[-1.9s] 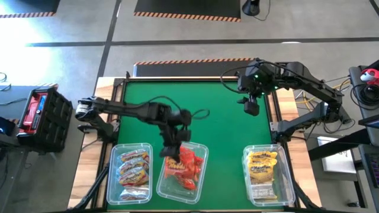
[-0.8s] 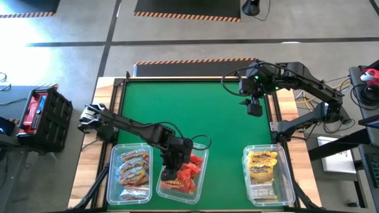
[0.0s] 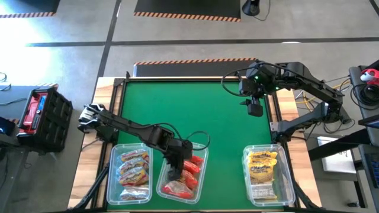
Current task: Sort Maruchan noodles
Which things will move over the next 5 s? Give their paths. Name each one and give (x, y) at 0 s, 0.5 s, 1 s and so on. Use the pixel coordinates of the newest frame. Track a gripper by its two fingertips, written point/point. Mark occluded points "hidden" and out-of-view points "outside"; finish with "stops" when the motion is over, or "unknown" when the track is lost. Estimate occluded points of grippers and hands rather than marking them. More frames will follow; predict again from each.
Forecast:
robot's left gripper: (180, 171)/(180, 176) (186, 154)/(187, 157) (174, 141)/(175, 143) (167, 128)/(168, 130) (163, 114)/(164, 117) (158, 107)/(159, 109) (155, 102)/(155, 104) (153, 97)/(154, 99) (149, 90)/(150, 93) (148, 86)/(149, 88) (150, 83)/(152, 85)
robot's right gripper: (240, 104)/(240, 96) (243, 98)/(245, 90) (236, 101)/(239, 95) (235, 103)/(239, 99) (237, 102)/(242, 98) (239, 102)/(243, 100) (242, 102)/(247, 101) (239, 105)/(244, 104) (241, 108)/(245, 106) stops

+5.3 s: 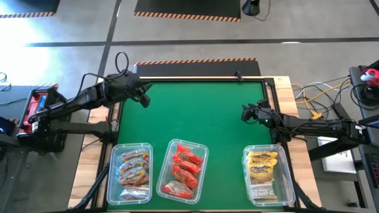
robot's left gripper: (151, 81)/(152, 83) (151, 82)/(152, 83) (151, 82)/(152, 83) (151, 83)/(153, 85) (153, 86)/(154, 89) (151, 94)/(152, 96) (149, 96)/(150, 98) (147, 95)/(148, 97) (144, 93)/(145, 94) (139, 92)/(140, 93) (139, 95)/(140, 96)

